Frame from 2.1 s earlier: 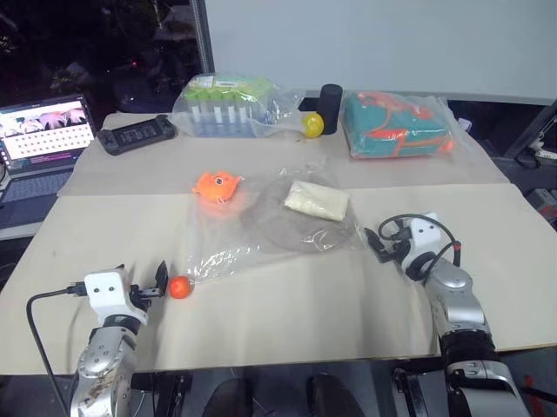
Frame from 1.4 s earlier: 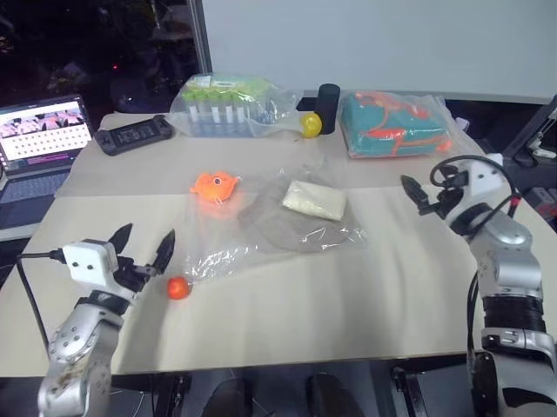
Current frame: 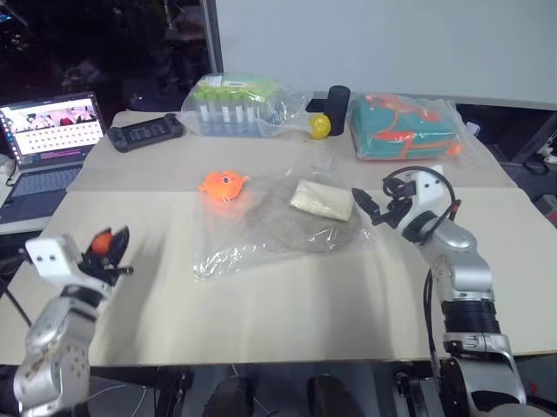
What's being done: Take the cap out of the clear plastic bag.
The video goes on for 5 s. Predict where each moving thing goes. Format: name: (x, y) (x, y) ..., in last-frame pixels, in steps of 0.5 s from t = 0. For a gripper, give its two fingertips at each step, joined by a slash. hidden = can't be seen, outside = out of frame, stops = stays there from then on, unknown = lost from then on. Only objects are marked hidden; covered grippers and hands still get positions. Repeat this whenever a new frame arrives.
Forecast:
small red-orange ball: (103, 244) (108, 208) hidden (105, 222) (107, 220) (102, 221) (101, 223) (98, 224) (95, 226) (100, 222) (109, 216)
orange fish toy: (223, 185) (222, 183) (221, 182) (222, 182) (219, 183) (214, 184) (213, 184) (210, 185) (208, 185) (212, 184) (222, 181)
cream-colored packet: (322, 201) (321, 199) (322, 198) (323, 198) (320, 198) (313, 198) (325, 198) (360, 194) (396, 191) (408, 194) (418, 197)
clear plastic bag: (278, 220) (277, 219) (277, 218) (277, 218) (275, 218) (268, 218) (267, 217) (266, 218) (265, 219) (268, 218) (276, 216)
beige cap: (304, 213) (303, 211) (303, 210) (304, 210) (301, 210) (295, 211) (294, 211) (293, 210) (292, 209) (295, 210) (303, 210)
left gripper: (109, 228)/(127, 226) (101, 206)/(115, 203) (88, 215)/(109, 214) (84, 202)/(118, 199) (129, 196)/(166, 202) (195, 223)/(225, 245) (194, 225)/(224, 247) (197, 226)/(227, 248) (200, 228)/(231, 248) (181, 208)/(215, 220) (165, 180)/(201, 181)
right gripper: (352, 189)/(386, 180) (344, 190)/(377, 180) (349, 191)/(383, 182) (351, 191)/(385, 181) (335, 197)/(363, 183) (310, 206)/(330, 189) (318, 204)/(333, 189) (350, 186)/(368, 171) (381, 169)/(402, 152) (309, 179)/(331, 156) (242, 203)/(261, 180)

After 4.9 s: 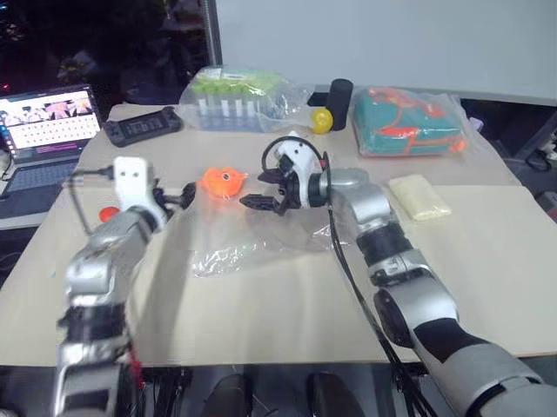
small red-orange ball: (111, 215) (105, 216) (106, 215) hidden hidden hidden hidden hidden hidden hidden (84, 228)
orange fish toy: (223, 182) (218, 181) (219, 182) (157, 183) (107, 183) hidden hidden (112, 201) (101, 204) (93, 206) (93, 204)
cream-colored packet: (419, 197) (414, 194) (414, 193) (414, 194) (413, 195) (417, 197) (420, 199) (410, 196) (399, 193) (392, 190) (393, 187)
clear plastic bag: (277, 216) (273, 215) (273, 215) (273, 216) (272, 216) (276, 216) (279, 216) (271, 215) (261, 213) (251, 209) (259, 215)
beige cap: (304, 210) (299, 208) (300, 208) (300, 208) (299, 208) (303, 210) (306, 211) (298, 208) (286, 204) (274, 199) (277, 195)
left gripper: (157, 181)/(193, 182) (200, 176)/(231, 176) (209, 182)/(225, 183) (147, 183)/(164, 184) (97, 183)/(116, 184) (130, 183)/(153, 196) (162, 183)/(190, 209) (191, 188)/(218, 218) (192, 191)/(219, 219) (192, 197)/(219, 225) (185, 202)/(215, 228)
right gripper: (239, 201)/(258, 177) (252, 213)/(273, 191) (258, 205)/(280, 183) (246, 207)/(269, 185) (233, 208)/(259, 187) (258, 228)/(276, 215) (283, 248)/(293, 243) (302, 257)/(306, 254) (300, 231)/(304, 229) (297, 212)/(299, 210) (306, 195)/(307, 193)

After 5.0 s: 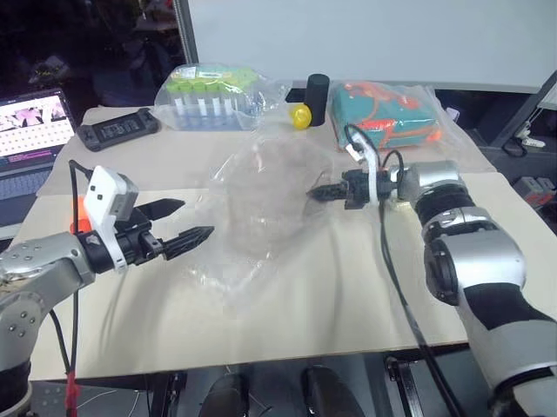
small red-orange ball: (84, 228) (88, 227) (90, 226) (91, 225) (92, 225) (91, 225) (94, 223) (101, 219) stops
orange fish toy: (93, 204) (96, 203) (99, 202) (101, 200) (104, 199) (102, 199) (104, 198) (112, 195) stops
cream-colored packet: (393, 187) hidden hidden hidden (404, 189) (403, 189) (404, 190) (412, 192) stops
clear plastic bag: (259, 215) (246, 276) (251, 260) (253, 259) (254, 257) (254, 257) (258, 254) (275, 242) (293, 225) (306, 208) (303, 209)
beige cap: (277, 195) (256, 242) (248, 230) (249, 229) (249, 228) (248, 228) (251, 226) (263, 218) (275, 207) (287, 192) (290, 191)
left gripper: (185, 202)/(215, 228) (185, 206)/(216, 231) (186, 224)/(213, 253) (184, 265)/(200, 306) (182, 307)/(186, 359) (194, 283)/(199, 333) (216, 266)/(219, 310) (254, 239)/(256, 254) (281, 214)/(283, 217) (298, 197)/(300, 200) (303, 206)/(305, 208)
right gripper: (306, 195)/(307, 193) (296, 214)/(303, 206) (299, 198)/(313, 180) (314, 227)/(324, 205) (330, 256)/(335, 231) (329, 254)/(336, 229) (330, 254)/(339, 229) (339, 263)/(349, 239) (342, 258)/(354, 239) (317, 262)/(333, 249) (295, 234)/(301, 228)

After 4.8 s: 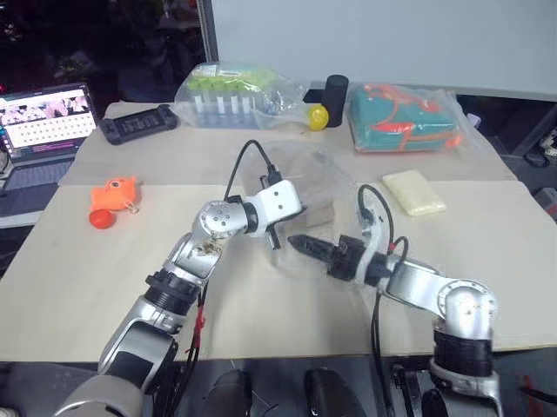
clear plastic bag: (305, 213) (300, 204) (298, 204) (305, 221) (314, 235) (300, 213) (259, 181) (263, 184) (267, 188) (270, 195) (267, 212)
beige cap: (292, 191) (287, 190) (285, 191) (310, 223) (333, 249) (303, 223) (268, 193) (300, 171) (333, 149) (361, 105) (365, 109)
left gripper: (304, 206)/(305, 208) (303, 206)/(305, 208) (299, 206)/(301, 208) (299, 207)/(301, 210) (299, 208)/(301, 211) (291, 208)/(292, 210) (260, 176)/(262, 179) (253, 184)/(255, 186) (247, 191)/(248, 194) (244, 203)/(245, 206) (241, 226)/(242, 229)
right gripper: (287, 240)/(293, 236) (307, 225)/(312, 215) (305, 215)/(308, 212) (337, 256)/(339, 253) (368, 286)/(370, 283) (327, 240)/(329, 237) (284, 208)/(285, 207) (340, 196)/(341, 194) (396, 183)/(397, 181) (431, 146)/(433, 144) (396, 141)/(398, 138)

